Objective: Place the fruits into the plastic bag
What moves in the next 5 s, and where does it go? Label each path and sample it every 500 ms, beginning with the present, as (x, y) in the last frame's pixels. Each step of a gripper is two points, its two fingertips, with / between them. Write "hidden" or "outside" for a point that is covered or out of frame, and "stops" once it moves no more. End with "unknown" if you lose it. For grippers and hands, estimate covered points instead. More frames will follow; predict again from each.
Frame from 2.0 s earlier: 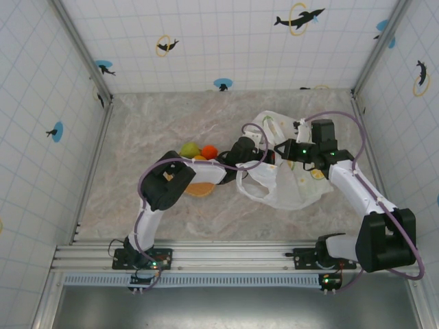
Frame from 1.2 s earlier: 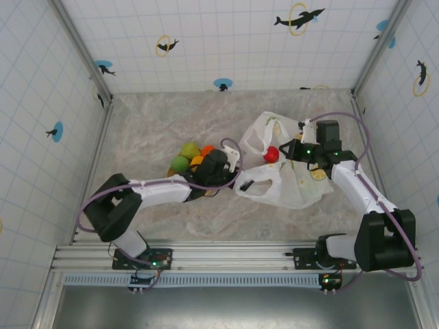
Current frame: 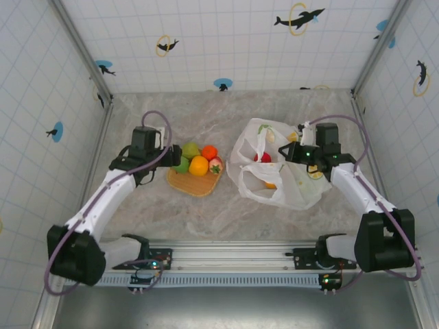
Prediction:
green lime: (180, 164) (180, 164) (180, 164) (181, 164) (180, 164) (177, 162) (195, 160) (236, 166) (265, 167) (277, 165) (278, 165)
robot's left gripper: (160, 152)/(181, 152) (166, 157)/(186, 158) (170, 161)/(189, 162) (171, 164)/(189, 165) (172, 164)/(188, 166) (165, 164)/(181, 165) (180, 155)/(195, 157) (236, 168)/(249, 175) (259, 163)/(272, 168) (269, 166)/(284, 168) (267, 165)/(284, 168)

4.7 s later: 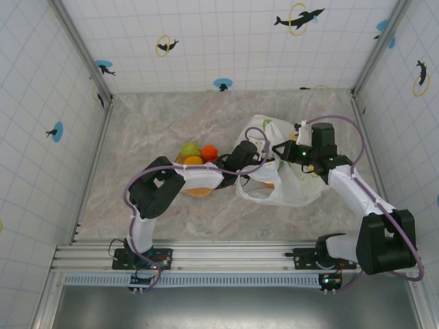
large yellow-orange citrus: (193, 166) (193, 166) (193, 166) hidden (194, 167) (194, 167) (194, 166) (193, 166) (190, 168) (215, 173) (245, 177)
robot's left gripper: (269, 165)/(285, 168) (265, 162)/(283, 165) (262, 164)/(278, 168) (234, 167)/(250, 175) (187, 155)/(207, 156) (177, 164)/(199, 160) (182, 165)/(203, 161) (184, 165)/(202, 162) (182, 170)/(197, 167) (181, 166)/(197, 164) (236, 161)/(251, 165)

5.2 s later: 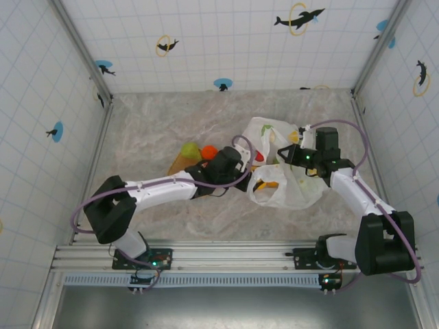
large yellow-orange citrus: (257, 179) (268, 175) (270, 154) (270, 148) stops
robot's left gripper: (250, 173)/(264, 179) (264, 171)/(278, 178) (263, 156)/(278, 158) (265, 147)/(281, 147) (265, 144)/(285, 144) (259, 153)/(278, 156) (238, 164)/(256, 172) (202, 154)/(221, 159) (165, 154)/(186, 148) (162, 158)/(180, 146) (163, 161)/(178, 146)
robot's right gripper: (278, 152)/(278, 152) (277, 150)/(277, 150) (277, 146)/(277, 146) (277, 146)/(277, 146) (278, 145)/(278, 145) (284, 144)/(284, 144) (284, 143)/(284, 143) (283, 143)/(283, 143) (283, 143)/(283, 143) stops

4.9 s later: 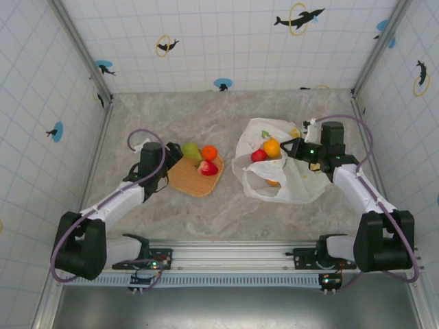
green pear: (191, 152) (191, 152) (191, 152) (191, 152) (192, 153) (188, 153) (221, 144) (260, 155) (273, 155) hidden hidden
robot's left gripper: (163, 160)/(178, 146) (162, 163)/(176, 147) (169, 157)/(182, 142) (178, 156)/(192, 142) (184, 156)/(196, 143) (179, 154)/(189, 144) (215, 142)/(228, 137) (259, 156)/(271, 154) (278, 157)/(290, 153) (279, 160)/(295, 156) (265, 160)/(281, 157)

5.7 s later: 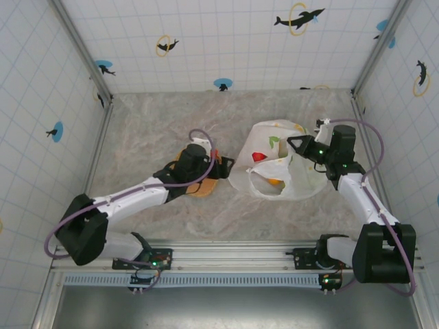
red strawberry: hidden (208, 167) (208, 167) (208, 168) (207, 168) (207, 168) (209, 169) (234, 163) (256, 167) hidden hidden
robot's left gripper: (214, 160)/(233, 161) (193, 172)/(213, 169) (197, 173)/(216, 167) (194, 169)/(212, 164) (194, 168)/(212, 163) (199, 169)/(214, 164) (194, 171)/(206, 167) (220, 162)/(233, 160) (260, 167)/(272, 168) (278, 164)/(292, 165) (272, 164)/(289, 167)

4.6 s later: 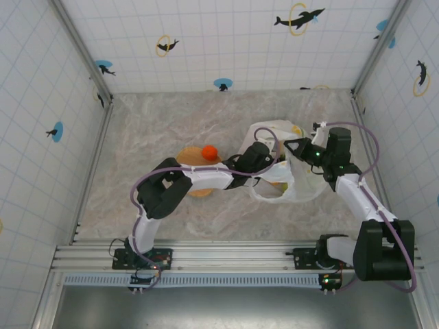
small orange tangerine: (209, 152) (209, 152) (209, 152) (209, 152) (209, 152) (209, 152) (210, 152) (211, 153) (226, 156) (254, 173) hidden
robot's left gripper: (277, 165)/(292, 166) (270, 163)/(287, 166) (243, 162)/(260, 167) (197, 156)/(218, 157) (198, 158)/(219, 158) (201, 158)/(220, 157) (206, 155)/(219, 154) (203, 154)/(215, 153) (225, 157)/(236, 158) (261, 173)/(270, 177) (278, 173)/(288, 179)

